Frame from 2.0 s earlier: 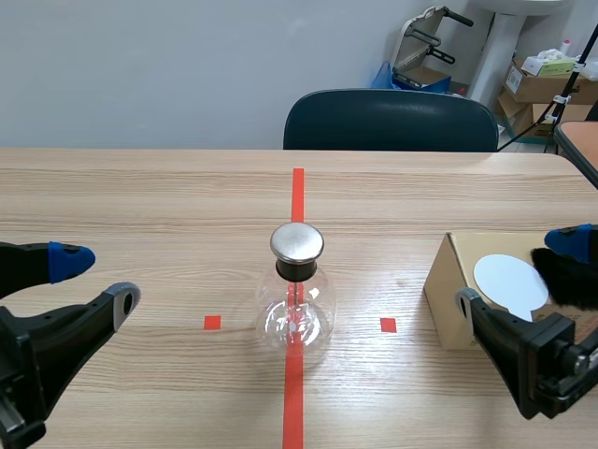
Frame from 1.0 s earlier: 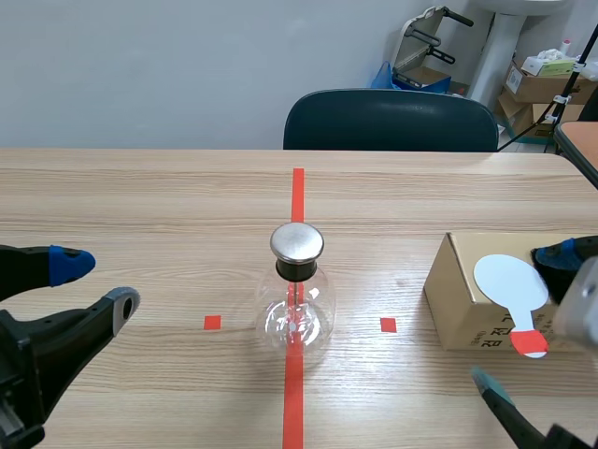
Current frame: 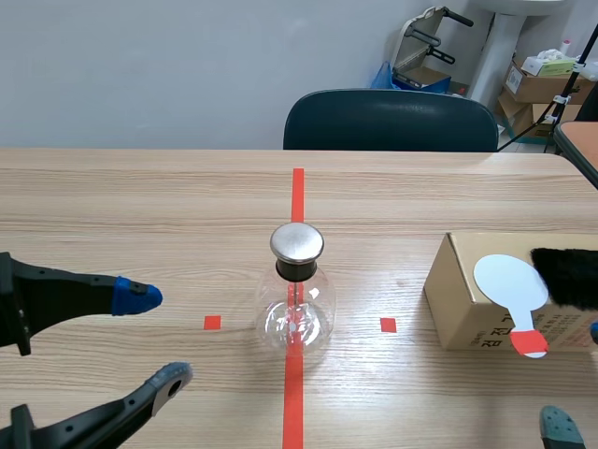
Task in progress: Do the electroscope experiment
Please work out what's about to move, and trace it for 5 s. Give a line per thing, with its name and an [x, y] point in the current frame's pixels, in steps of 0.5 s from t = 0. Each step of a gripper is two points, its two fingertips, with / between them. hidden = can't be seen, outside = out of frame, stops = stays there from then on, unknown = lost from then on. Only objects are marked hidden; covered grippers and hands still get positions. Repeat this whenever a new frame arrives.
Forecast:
robot's left gripper: [162, 300]/[186, 355] [167, 313]/[188, 373] stops
robot's right gripper: [555, 420]/outside [526, 381]/[574, 314] [502, 375]/[545, 309] [511, 375]/[555, 309] [523, 357]/[540, 332] [529, 345]/[530, 344] stops

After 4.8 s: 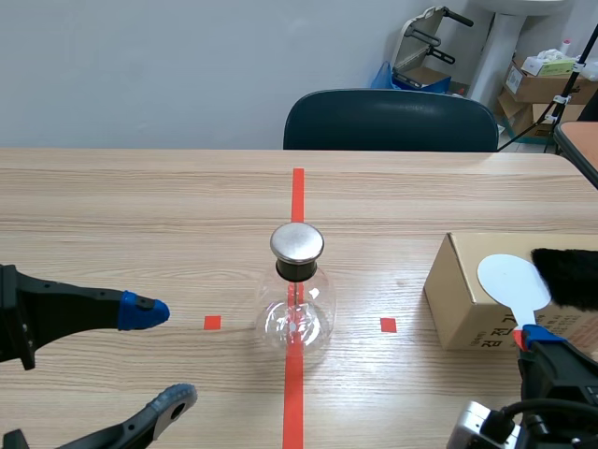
white paddle with red-taped handle: [518, 296] [518, 296] [518, 296] [520, 295] [509, 252] [472, 212] [431, 202] [424, 218] [426, 215] stops
robot's left gripper: [169, 316]/[190, 377] [169, 316]/[190, 377] [169, 316]/[190, 377] [169, 341]/[169, 341] [188, 334]/[188, 334] [197, 311]/[197, 311] [217, 313]/[217, 313] [232, 315]/[232, 315] stops
robot's right gripper: [532, 345]/[533, 344] [532, 345]/[533, 344] [532, 345]/[533, 344] [532, 345]/[533, 344] [552, 281]/[553, 280] [476, 251]/[477, 250] [433, 245]/[434, 244] [427, 258]/[427, 257] [430, 258]/[430, 257] stops

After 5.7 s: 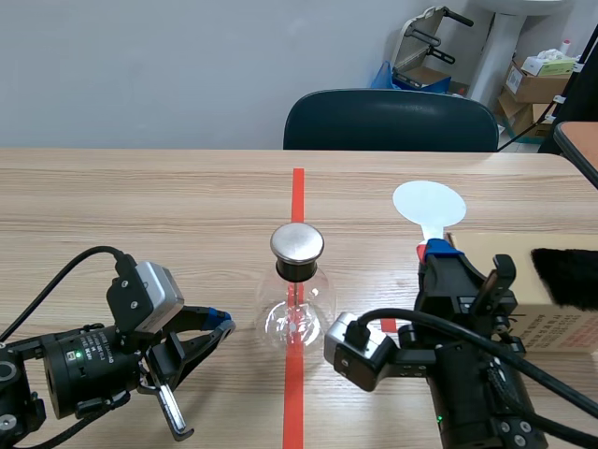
white paddle with red-taped handle: [431, 215] [431, 215] [426, 215] [415, 216] [351, 227] [305, 238] [312, 236] [360, 224] [387, 222] [353, 234] [319, 246]
robot's right gripper: [433, 258]/[434, 257] [433, 258]/[434, 257] [433, 258]/[434, 257] [429, 258]/[430, 257] [364, 266]/[364, 265] [321, 282]/[321, 281] [321, 281]/[321, 280] [377, 269]/[377, 268] [417, 272]/[418, 271] [394, 275]/[395, 274] [328, 294]/[328, 293]

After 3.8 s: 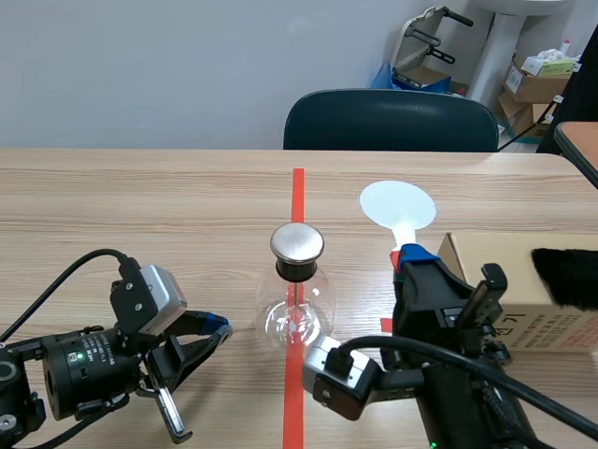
white paddle with red-taped handle: [401, 217] [367, 229] [332, 241] [298, 254] [338, 243] [377, 232] [427, 230] [471, 229] stops
robot's right gripper: [407, 263]/[408, 262] [418, 273]/[419, 272] [346, 287]/[346, 286] [322, 297]/[322, 296] [323, 297]/[323, 296] [381, 277]/[382, 276] [439, 273]/[439, 271] [474, 275]/[474, 274] stops

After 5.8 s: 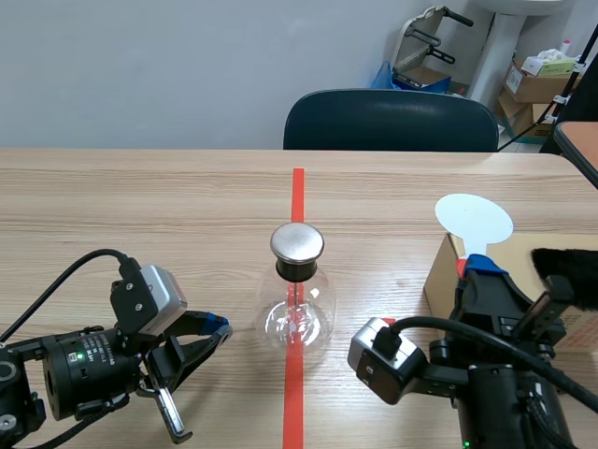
white paddle with red-taped handle: [475, 230] [475, 230] [509, 219] hidden hidden hidden [570, 297] hidden hidden hidden [593, 309]
robot's left gripper: [230, 324]/[230, 324] [230, 323]/[230, 323] [217, 314]/[225, 330] [186, 308]/[197, 357] [164, 305]/[167, 368] [148, 287]/[149, 349] [142, 279]/[140, 342] stops
robot's right gripper: [473, 275]/[474, 274] [473, 275]/[474, 274] [510, 241]/[511, 240] outside outside outside [591, 356]/[592, 355] [593, 344]/[594, 343] outside [585, 363]/[586, 362] [585, 371]/[586, 369]

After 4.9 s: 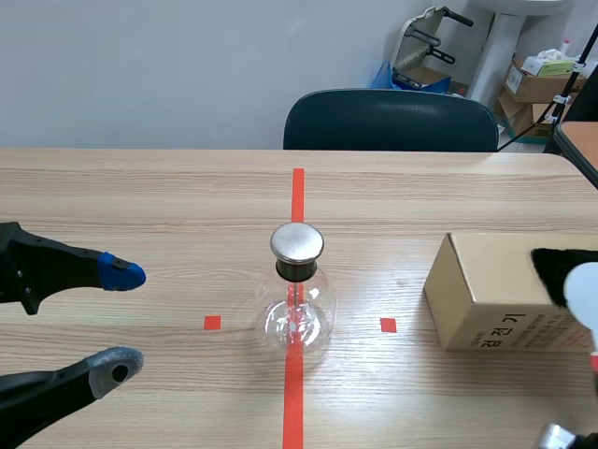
white paddle with red-taped handle: [596, 309] [578, 312] [583, 312] hidden hidden hidden hidden hidden [568, 301] hidden hidden
robot's right gripper: outside outside outside outside outside outside outside outside [591, 355]/[592, 354] [576, 373]/[577, 372] [596, 373]/[596, 372]

